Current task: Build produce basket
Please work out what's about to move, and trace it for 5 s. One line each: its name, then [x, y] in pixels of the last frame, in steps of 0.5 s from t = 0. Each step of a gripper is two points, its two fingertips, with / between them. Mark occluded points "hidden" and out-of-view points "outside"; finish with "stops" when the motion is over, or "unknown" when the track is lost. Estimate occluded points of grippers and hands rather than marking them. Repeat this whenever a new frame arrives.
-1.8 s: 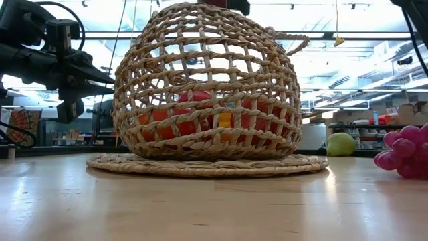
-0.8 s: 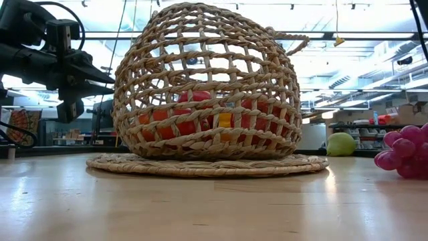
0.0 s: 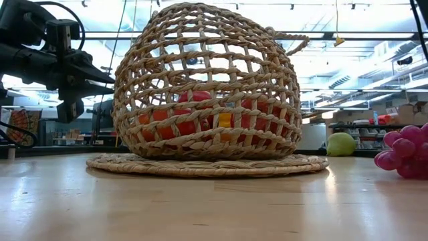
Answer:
red apple: hidden hidden hidden hidden [183, 6] [192, 24] [205, 68] [214, 114] hidden hidden hidden
robot's right gripper: outside outside outside outside outside/[186, 2] outside/[187, 11] [213, 52]/[205, 66] [211, 40]/[209, 59] outside outside outside/[404, 13]

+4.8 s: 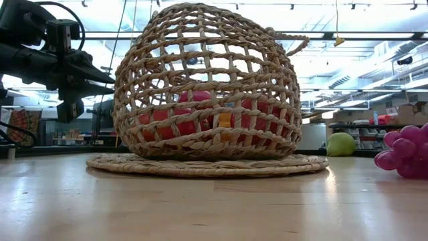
robot's right gripper: outside outside outside outside outside outside outside outside outside [368, 57]/[376, 75] outside

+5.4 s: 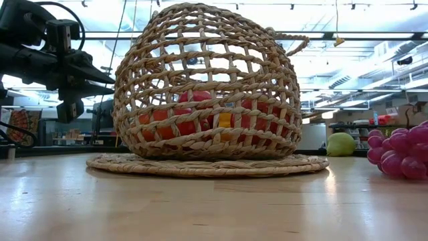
light green cucumber: hidden hidden hidden [215, 5] [218, 32] [222, 75] [225, 104] [226, 107] stops
robot's right gripper: outside outside outside [232, 3]/[236, 11] [210, 32]/[213, 40] [207, 76]/[211, 83] [213, 96]/[217, 105] [210, 66]/[220, 84] outside/[234, 8] outside outside

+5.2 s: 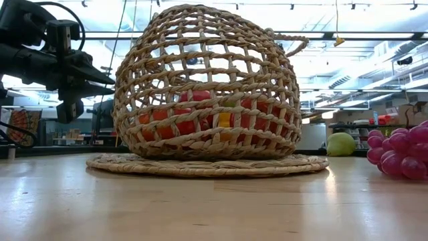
green pear: [340, 145] [340, 145] [340, 145] [340, 145] [340, 145] [340, 145] [334, 145] [328, 144] stops
robot's right gripper: outside [314, 28]/[329, 36] [307, 80]/[325, 84] [313, 113]/[336, 117] [311, 122]/[333, 121] [318, 135]/[337, 128] [317, 142]/[336, 138] [302, 141]/[321, 139] [291, 128]/[308, 126] [311, 135]/[330, 135] [312, 148]/[331, 147]

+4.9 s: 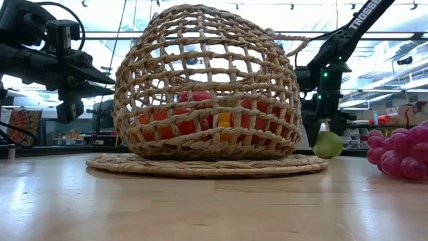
green pear: [328, 144] [326, 144] [291, 101] [257, 59] hidden hidden hidden hidden [216, 4] [204, 17] [193, 54]
robot's right gripper: [313, 147]/[332, 147] [311, 146]/[328, 146] [283, 121]/[299, 127] [247, 66]/[257, 82] outside/[234, 16] outside outside outside outside/[217, 6] [195, 2]/[199, 14] [196, 47]/[194, 55]

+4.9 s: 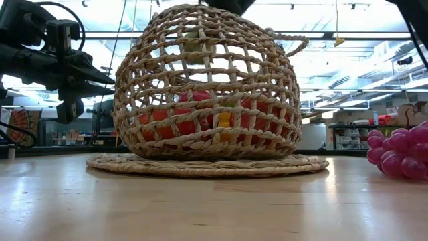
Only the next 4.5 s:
green pear: [197, 47] [176, 81] [160, 108] stops
robot's left gripper: [114, 94]/[115, 85] [114, 94]/[115, 85] [114, 93]/[115, 85] [114, 94]/[115, 85] [114, 94]/[115, 85] [114, 93]/[115, 85] [122, 76]/[123, 68] [115, 15]/[114, 7] outside outside
robot's right gripper: [195, 38]/[193, 45] [190, 64]/[193, 77] [202, 19]/[210, 37] outside/[261, 16] outside/[293, 15] outside outside outside outside outside

